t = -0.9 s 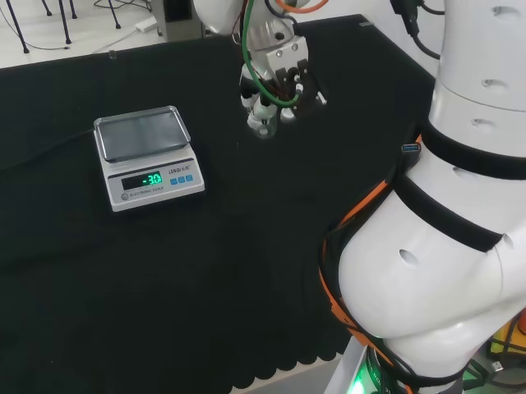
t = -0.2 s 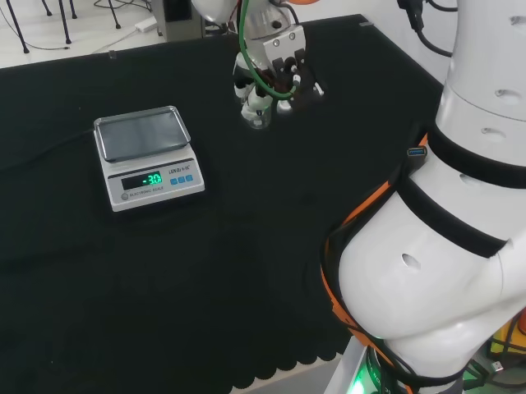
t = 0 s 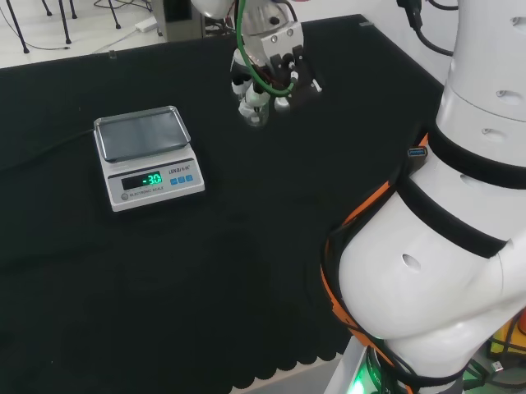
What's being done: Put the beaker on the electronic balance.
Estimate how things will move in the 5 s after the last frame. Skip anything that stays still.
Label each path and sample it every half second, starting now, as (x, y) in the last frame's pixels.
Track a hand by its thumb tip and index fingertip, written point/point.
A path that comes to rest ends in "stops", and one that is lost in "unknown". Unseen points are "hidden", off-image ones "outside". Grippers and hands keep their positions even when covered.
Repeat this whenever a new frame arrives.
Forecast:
clear glass beaker: (255, 107) (234, 87) (212, 83) (186, 88) (159, 93) (145, 105) (150, 121) (153, 125) stops
five-fingered robot hand: (245, 112)/(240, 96) (225, 93)/(220, 77) (203, 89)/(197, 73) (177, 95)/(170, 79) (151, 101)/(143, 86) (139, 113)/(127, 98) (143, 128)/(130, 115) (147, 129)/(134, 116) (146, 129)/(135, 116) (147, 132)/(138, 119) (147, 130)/(132, 115)

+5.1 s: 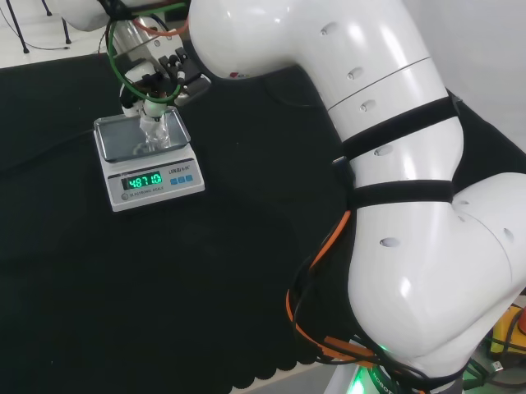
five-fingered robot hand: (147, 129)/(130, 114) (148, 138)/(127, 111) (147, 132)/(128, 103) (142, 126)/(123, 97) (142, 127)/(124, 97) (148, 133)/(129, 104) (145, 137)/(128, 106) (144, 136)/(127, 103) (144, 132)/(127, 98) (145, 127)/(128, 92) (151, 118)/(135, 84)

